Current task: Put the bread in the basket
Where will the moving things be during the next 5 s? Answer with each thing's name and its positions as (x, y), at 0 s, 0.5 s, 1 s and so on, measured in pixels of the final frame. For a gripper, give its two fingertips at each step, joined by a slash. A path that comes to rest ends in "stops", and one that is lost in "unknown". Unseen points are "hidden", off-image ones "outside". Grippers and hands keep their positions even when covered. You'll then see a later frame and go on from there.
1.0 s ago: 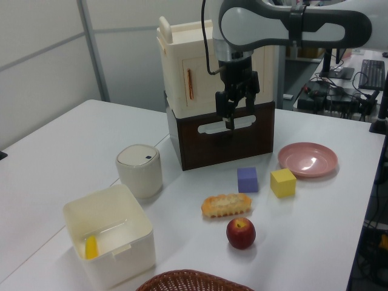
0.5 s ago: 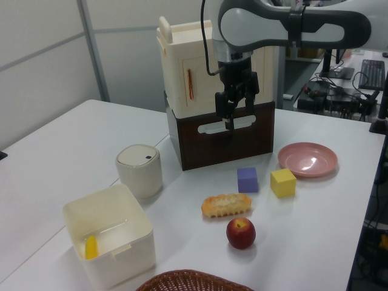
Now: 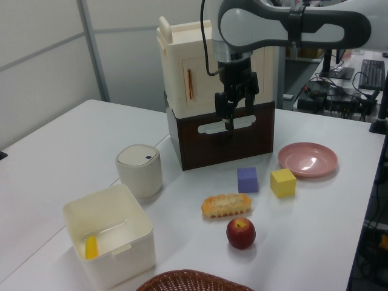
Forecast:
golden bread roll: (226, 205) (226, 205) (226, 205) (226, 205) (226, 205) (226, 205) (226, 205) (225, 205) (222, 203) (205, 234) (197, 275)
gripper: (249, 113)/(230, 129) (249, 114)/(230, 130) (250, 115)/(233, 131) (253, 129)/(240, 146) (247, 157)/(241, 176) (241, 181)/(236, 200) (238, 191)/(234, 210) (232, 201)/(229, 213) (230, 195)/(228, 206) (213, 226)/(211, 240) (206, 265)/outside

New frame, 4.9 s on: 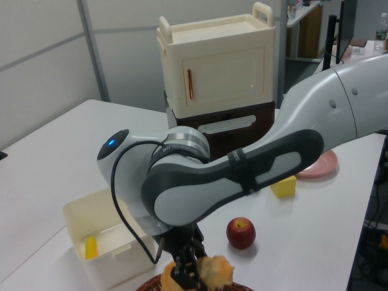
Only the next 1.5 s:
gripper: (206, 265)/(203, 289) (200, 249)/(193, 284) (213, 193)/(200, 219) (244, 127)/(226, 147)

